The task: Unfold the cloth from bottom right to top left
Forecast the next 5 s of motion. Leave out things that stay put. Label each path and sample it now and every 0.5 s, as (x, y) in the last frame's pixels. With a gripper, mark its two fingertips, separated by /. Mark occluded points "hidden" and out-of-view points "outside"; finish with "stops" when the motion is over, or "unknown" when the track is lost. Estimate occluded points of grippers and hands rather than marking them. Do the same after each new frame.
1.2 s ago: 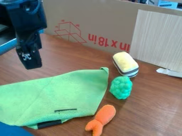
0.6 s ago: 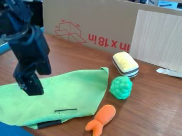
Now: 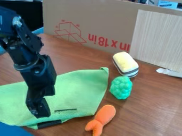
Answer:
green cloth: (53, 97) (53, 97) (53, 97) (53, 97) (53, 97) (53, 96) (51, 93) (49, 85) (45, 76) (43, 75) (42, 76)
black robot gripper: (44, 117)/(50, 95) (51, 123)/(54, 102) (57, 118)/(59, 99) (59, 117)/(60, 101) (59, 116)/(60, 108) (57, 107)/(58, 104) (49, 79)/(50, 77) (39, 52)/(40, 50) (30, 33)/(32, 32) (28, 30)/(29, 27) (26, 32)/(29, 26)

